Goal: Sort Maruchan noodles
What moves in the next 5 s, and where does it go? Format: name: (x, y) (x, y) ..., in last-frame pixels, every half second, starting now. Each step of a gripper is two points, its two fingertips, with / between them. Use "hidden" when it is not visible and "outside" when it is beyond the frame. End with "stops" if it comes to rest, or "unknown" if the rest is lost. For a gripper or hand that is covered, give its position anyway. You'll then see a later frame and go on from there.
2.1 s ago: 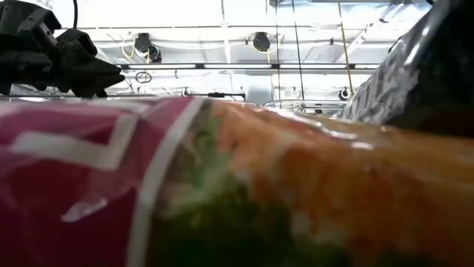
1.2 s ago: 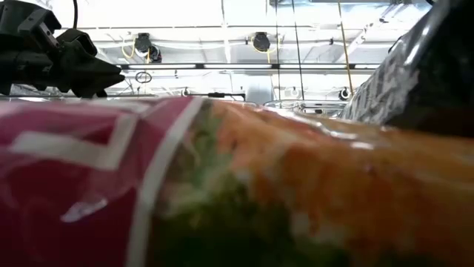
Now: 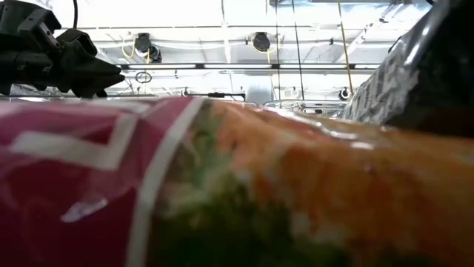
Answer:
robot's right gripper: (363, 87)/(363, 87) (361, 80)/(361, 80) (359, 82)/(359, 82) (357, 72)/(357, 72) (364, 25)/(364, 25) (398, 18)/(398, 18) (442, 17)/(442, 17) outside outside outside outside

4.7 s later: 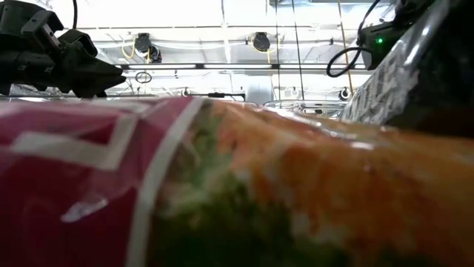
robot's right gripper: outside outside outside outside outside outside outside outside (454, 122)/(454, 122) (435, 113)/(435, 113) (424, 109)/(424, 109)

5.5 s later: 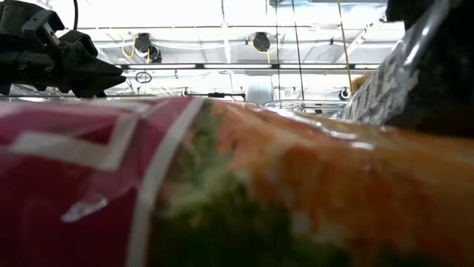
yellow Maruchan ramen packet: (384, 102) (348, 66) (318, 70) (296, 91) (281, 107) hidden hidden hidden hidden hidden hidden
robot's right gripper: (395, 66)/(395, 66) (349, 24)/(349, 24) (319, 37)/(319, 37) (300, 70)/(300, 70) (286, 90)/(286, 90) (285, 109)/(285, 109) (289, 113)/(289, 113) (294, 123)/(294, 123) (294, 125)/(294, 126) (290, 105)/(290, 106) (334, 94)/(333, 94)

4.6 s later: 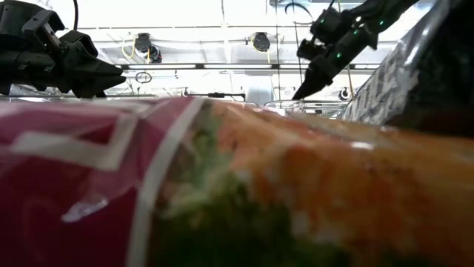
robot's left gripper: (124, 80)/(121, 73) (125, 74)/(122, 67) (124, 29)/(120, 21) (124, 28)/(120, 18) (123, 27)/(119, 18) (122, 24)/(121, 21) (132, 41)/(129, 29) (129, 3)/outside (138, 6)/outside (143, 14)/(139, 1) (150, 25)/(149, 13)
robot's right gripper: (294, 99)/(294, 100) (342, 94)/(342, 94) (371, 87)/(370, 88) (369, 83)/(368, 85) (369, 65)/(368, 68) (368, 65)/(367, 68) (364, 64)/(363, 66) (379, 48)/(377, 52) outside/(415, 2) (434, 41)/(427, 48) (414, 44)/(406, 52)

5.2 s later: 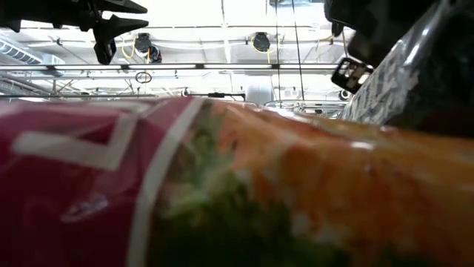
robot's left gripper: (149, 22)/(147, 10) (144, 12)/outside (142, 9)/outside stops
robot's right gripper: (369, 43)/(364, 52) outside outside/(427, 5) outside outside (464, 74)/(449, 104) outside (450, 110)/(429, 134) (412, 130)/(398, 148) (434, 162)/(417, 177) (424, 137)/(407, 157)

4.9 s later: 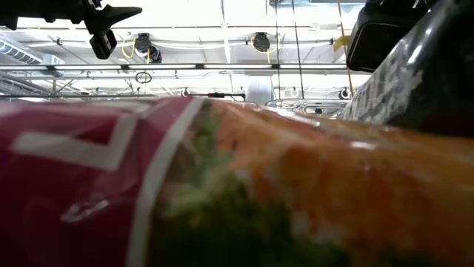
black and red noodle packet: (428, 89) (425, 85) (422, 82) (426, 97) (382, 91) (320, 69) (257, 50) (209, 30) (201, 39) (206, 75) (217, 112)
magenta noodle packet with food photo: (237, 189) (217, 189) (197, 189) (186, 190) (207, 189) (230, 187) (236, 186) stops
robot's left gripper: (142, 9)/outside (142, 9)/outside (142, 9)/outside (142, 9)/outside (142, 9)/outside (142, 9)/outside (142, 9)/outside (141, 10)/outside (139, 0)/outside outside (140, 4)/outside
robot's right gripper: (424, 135)/(406, 156) (428, 143)/(409, 162) (431, 170)/(410, 189) (405, 188)/(403, 189) (348, 71)/(348, 71) (310, 8)/(310, 8) outside outside (214, 1)/(214, 1) (217, 45)/(217, 45) (222, 87)/(222, 87)

